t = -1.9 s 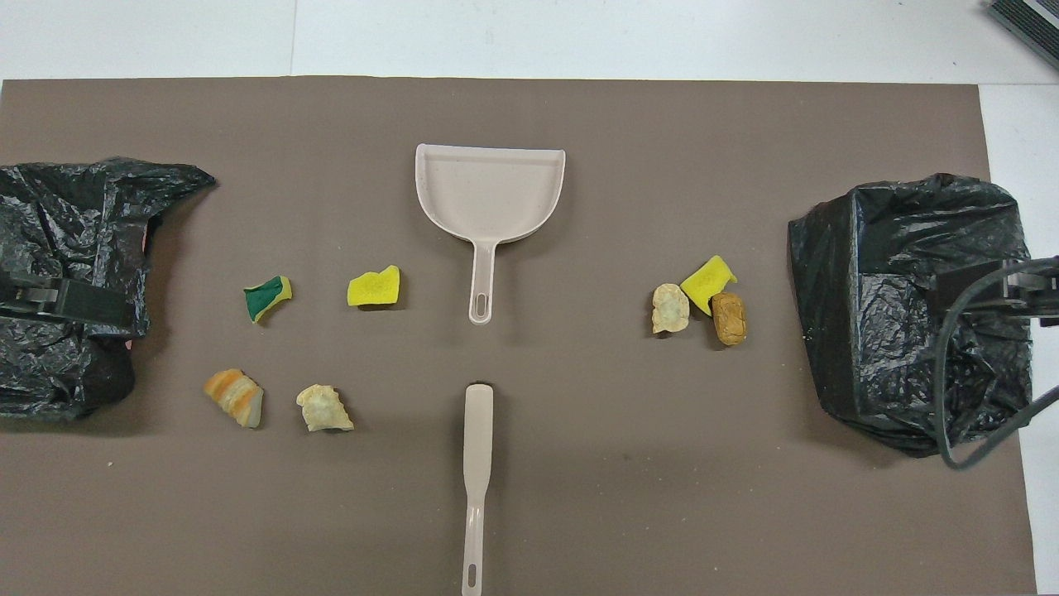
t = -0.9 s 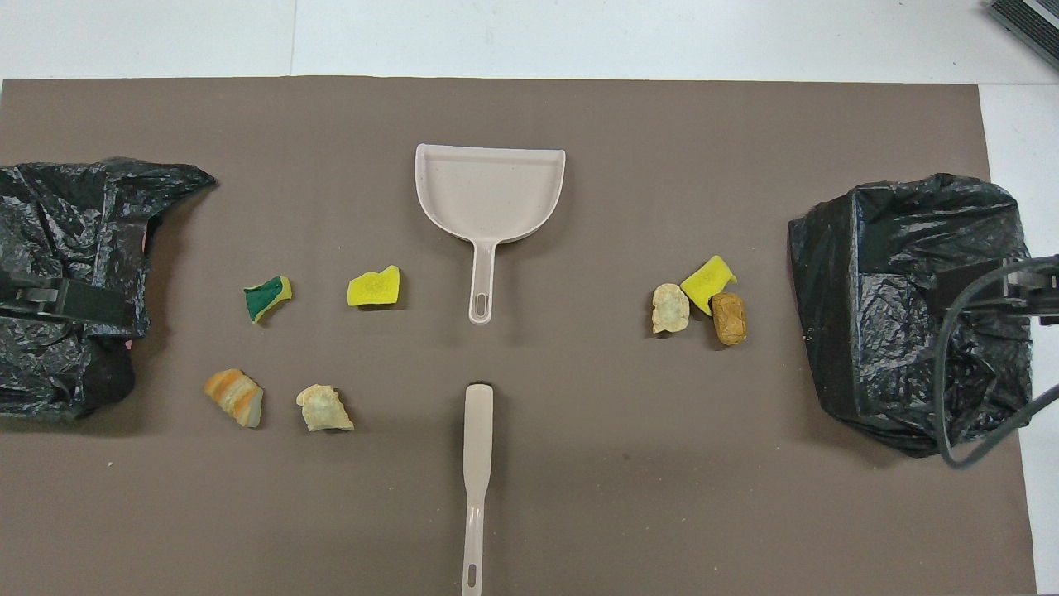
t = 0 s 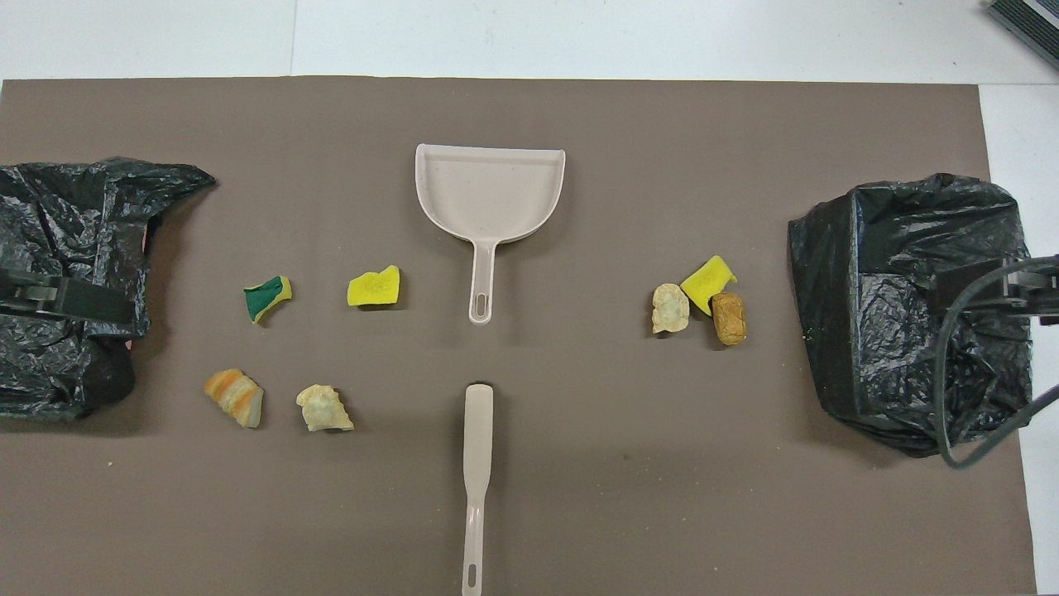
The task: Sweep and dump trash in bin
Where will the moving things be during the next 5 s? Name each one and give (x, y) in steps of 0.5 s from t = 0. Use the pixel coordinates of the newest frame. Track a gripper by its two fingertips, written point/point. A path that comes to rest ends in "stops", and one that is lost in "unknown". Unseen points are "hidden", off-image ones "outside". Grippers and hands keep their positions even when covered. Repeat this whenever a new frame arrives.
beige dustpan: (488, 212) (488, 212) (488, 212) (488, 212) (488, 212) (488, 212) (488, 212) (488, 212) (492, 199) (516, 195) (532, 228)
beige hand brush: (477, 485) (477, 485) (477, 485) (477, 485) (477, 485) (448, 481) (365, 462) (249, 429) (193, 422) (220, 424) (285, 416)
robot's left gripper: (121, 311)/(29, 303) (305, 355)/(222, 338) (459, 432)/(386, 415) (497, 484)/(434, 468) (506, 519)/(446, 505) (470, 515)/(453, 512) (380, 487)/(361, 488) (253, 447)/(233, 449) (195, 444)/(175, 448) (225, 451)/(207, 456) (310, 435)/(293, 439)
robot's right gripper: (1040, 311)/(936, 302) (1021, 293)/(919, 285) (820, 237)/(737, 229) (663, 207)/(592, 199) (577, 220)/(514, 213) (538, 235)/(476, 233) (504, 258)/(449, 260) (506, 262)/(460, 264) (497, 253)/(477, 253) (545, 232)/(523, 240) (600, 248)/(589, 266)

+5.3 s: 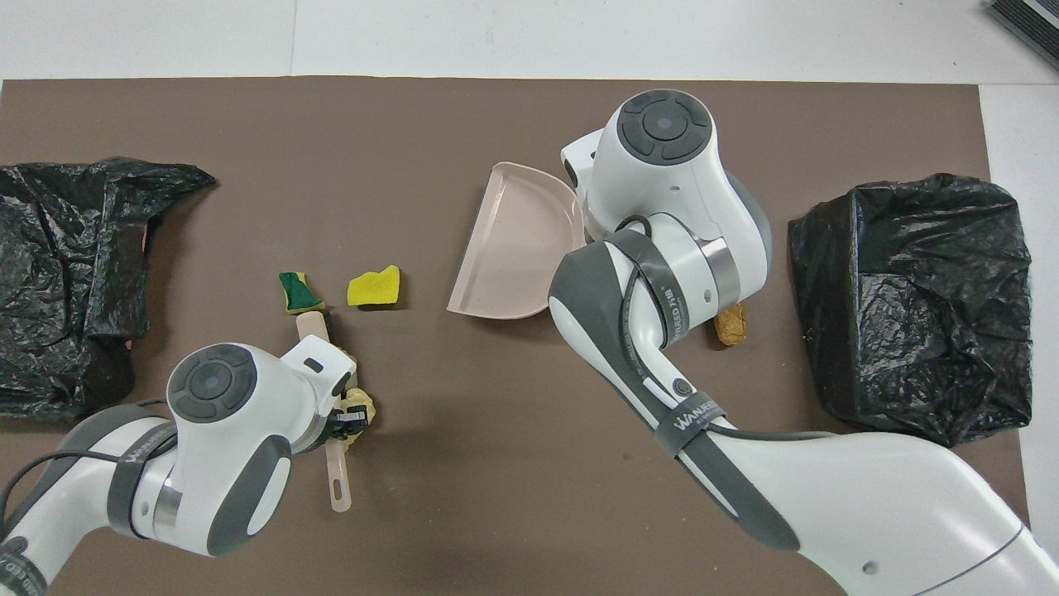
beige dustpan: (536, 253) (526, 283) (515, 288) (514, 288) (515, 290) stops
beige hand brush: (326, 409) (380, 401) (460, 413) (483, 412) (449, 458) (426, 503) (437, 484) (457, 448) (459, 412) (341, 353) (269, 338)
yellow sponge piece: (374, 288) (402, 275) (419, 273) (420, 273) (420, 273) (420, 273) (420, 273) (420, 273) (419, 263) stops
orange striped bread piece: hidden hidden hidden hidden hidden (432, 377) (431, 371) (447, 328) (465, 296) stops
pale angular bread chunk: (352, 411) hidden hidden hidden (402, 430) hidden (395, 386) (407, 344) hidden (399, 354) (399, 354)
robot's left gripper: (343, 430)/(326, 433) (392, 422)/(375, 424) (472, 435)/(456, 437) (498, 429)/(482, 433) (478, 459)/(466, 473) (462, 504)/(453, 520) (462, 500)/(448, 512) (478, 468)/(462, 473) (476, 436)/(460, 438) (353, 379)/(335, 379) (248, 358)/(230, 358)
robot's right gripper: (604, 253)/(599, 273) (590, 268)/(590, 289) (578, 272)/(578, 292) (576, 272)/(577, 292) (574, 268)/(576, 288) (583, 266)/(587, 285) stops

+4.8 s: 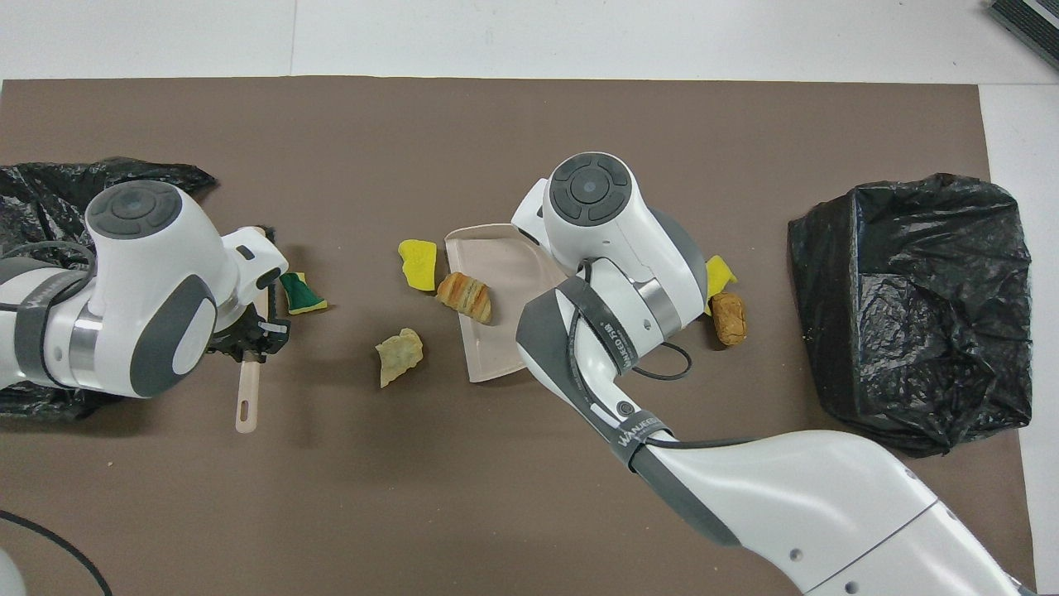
beige dustpan: (520, 296) (520, 296) (520, 296) (520, 296) (520, 296) (520, 296) (520, 296) (520, 296) (520, 296) (521, 285) (556, 256)
beige hand brush: (253, 326) (296, 358) (403, 372) (478, 386) (425, 346) (381, 323) (409, 326) (485, 354) (416, 333) (407, 382) (466, 428)
green and yellow sponge piece: (301, 293) (327, 306) (422, 325) (491, 328) (441, 288) (417, 254) (448, 254) (503, 293) (498, 319) (504, 304) (540, 276)
yellow sponge piece: (419, 263) (419, 263) (421, 262) (454, 268) (436, 257) (404, 257) (424, 278) (509, 267) (493, 260) (498, 250) (534, 219)
orange striped bread piece: (463, 296) (463, 296) (466, 295) (500, 293) (497, 290) (496, 290) (496, 290) (532, 293) (533, 296) (536, 288) (572, 265)
pale angular bread chunk: (399, 354) (399, 354) (433, 354) (497, 354) (470, 352) (463, 354) (463, 354) (485, 353) (482, 354) (483, 334) (517, 304)
robot's left gripper: (261, 353)/(243, 353) (291, 383)/(273, 382) (415, 398)/(398, 399) (497, 409)/(482, 414) (443, 370)/(426, 375) (390, 343)/(373, 347) (414, 350)/(397, 353) (500, 380)/(484, 381) (433, 357)/(418, 362) (420, 399)/(404, 406) (481, 437)/(463, 442)
robot's right gripper: (585, 266)/(589, 286) (585, 267)/(589, 286) (585, 268)/(589, 287) (587, 267)/(590, 287) (586, 268)/(590, 288) (586, 268)/(589, 288) (585, 268)/(589, 288) (585, 268)/(589, 288) (585, 268)/(589, 288) (588, 260)/(591, 280) (621, 232)/(623, 252)

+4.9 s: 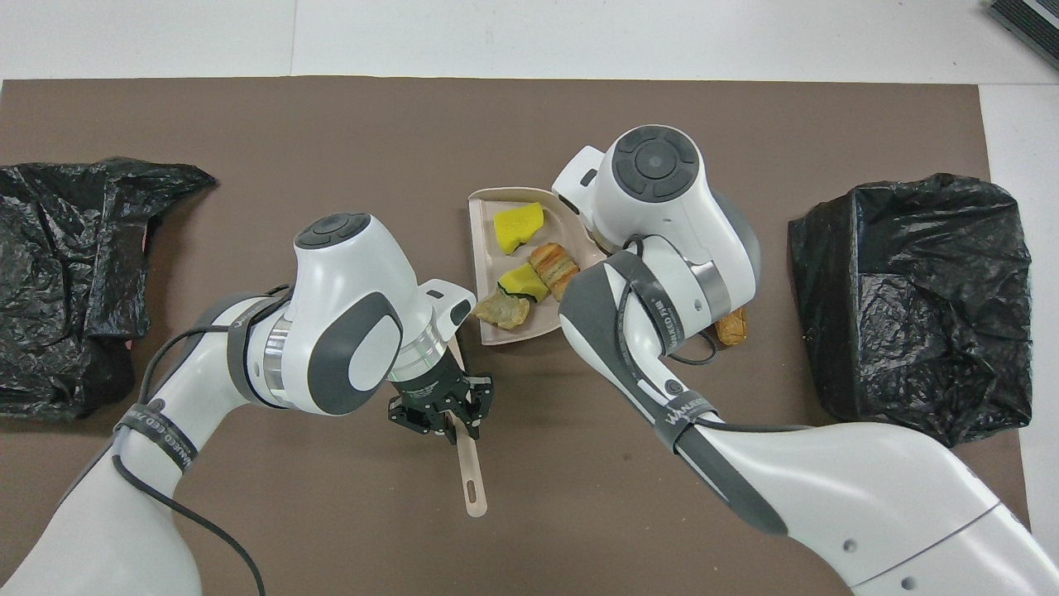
beige dustpan: (539, 262) (614, 233) (711, 217) (863, 236) (951, 278) (1002, 301) (1000, 294) (1003, 288) (1032, 282) (1023, 259) (941, 217)
beige hand brush: (458, 414) (495, 480) (518, 523) (518, 521) stops
green and yellow sponge piece: (525, 281) (599, 257) (693, 241) (842, 260) (929, 302) (978, 325) (951, 315) (905, 320) (887, 329) stops
yellow sponge piece: (518, 225) (593, 195) (686, 175) (835, 194) (928, 237) (983, 261) (975, 254) (935, 247) (915, 247) (920, 248) hidden
orange striped bread piece: (556, 270) (630, 247) (724, 231) (872, 251) (961, 295) (1016, 318) (999, 309) (948, 300) (922, 302) stops
pale angular bread chunk: (501, 310) (572, 285) (665, 271) (817, 295) (903, 337) (951, 358) (942, 349) (930, 348) (921, 349) stops
robot's left gripper: (473, 429)/(456, 434) (525, 505)/(507, 508) (530, 551)/(511, 553) (536, 520)/(494, 527) (502, 394)/(436, 418) (370, 301)/(302, 308) (226, 250)/(150, 256) (148, 247)/(61, 248) (120, 257)/(27, 258) (110, 267)/(15, 267) (116, 274)/(21, 273)
robot's right gripper: (609, 241)/(612, 261) (681, 205)/(683, 227) (794, 195)/(797, 218) (949, 217)/(953, 241) outside outside outside outside outside outside (1056, 246)/(1036, 270)

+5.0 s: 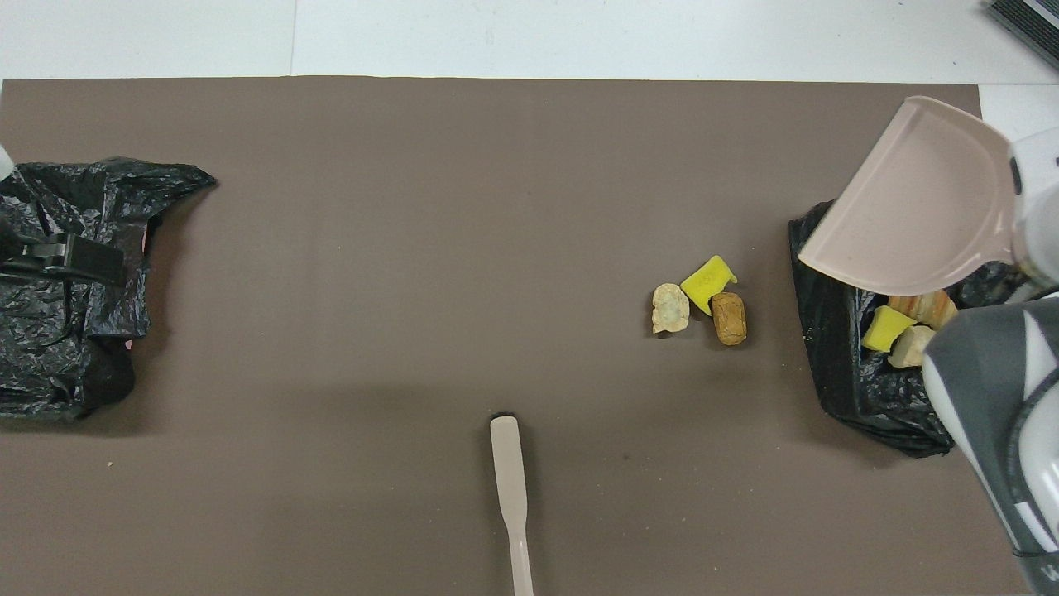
beige dustpan: (930, 212) (776, 172) (625, 175) (519, 206) (495, 234) (496, 242) stops
robot's left gripper: (117, 275)/(21, 274) (123, 279)/(29, 277) (124, 279)/(30, 277) (116, 277)/(20, 276) (96, 277)/outside stops
robot's right gripper: (1039, 245)/(1019, 269) (828, 234)/(804, 247) (635, 232)/(612, 238) (520, 268)/(499, 270) (498, 292)/(477, 292) (506, 294)/(486, 293) (520, 288)/(475, 287) (533, 304)/(472, 304) (532, 424)/(470, 428) (537, 538)/(475, 544) (539, 581)/(488, 588)

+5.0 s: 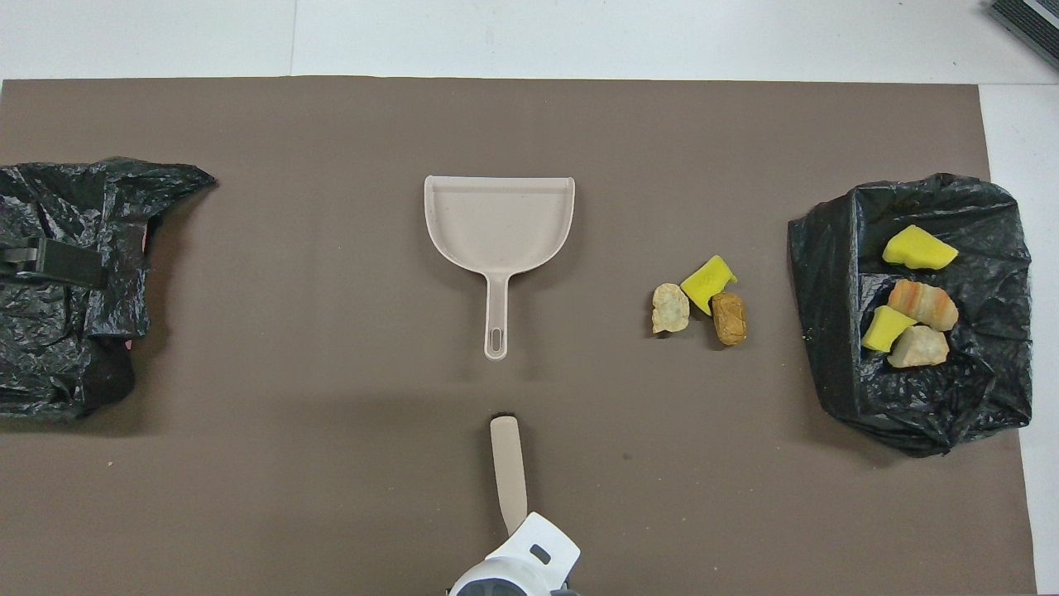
beige dustpan: (498, 243) (498, 243) (498, 243) (498, 243) (498, 243) (499, 241) (504, 232) (483, 251) (492, 279) (508, 298) (516, 290)
beige hand brush: (515, 515) (515, 515) (513, 515) (590, 495) (728, 454) (738, 399) (712, 359) (680, 351) (660, 353) (603, 361) (603, 335)
pale oval bread piece: (670, 308) (670, 308) (670, 308) (670, 308) (670, 308) (670, 308) (670, 308) (643, 312) (623, 316) (558, 333) (530, 328)
yellow sponge piece: (708, 281) (708, 281) (708, 281) (708, 281) (708, 281) (702, 275) (680, 249) (662, 239) (653, 236) stops
brown bread roll: (728, 318) (728, 318) (728, 318) (728, 318) (728, 318) (722, 311) (697, 282) (660, 275) (632, 274) (545, 287) (500, 284)
robot's left gripper: (98, 277)/outside (120, 281)/(23, 278) (258, 272)/(172, 255) (380, 261)/(308, 246) (504, 287)/(440, 278) (534, 322)/(474, 314) (500, 311)/(479, 307) (422, 300)/(406, 286) (406, 318)/(398, 298) (429, 324)/(426, 302) (437, 320)/(434, 299)
robot's right gripper: (536, 580)/(490, 587) (540, 578)/(498, 584) (529, 580)/(512, 582) (593, 573)/(573, 571) (709, 522)/(691, 513) (719, 460)/(702, 452) (698, 414)/(681, 408) (667, 413)/(650, 409) (674, 409)/(657, 407) (619, 419)/(602, 421) (596, 406)/(579, 408)

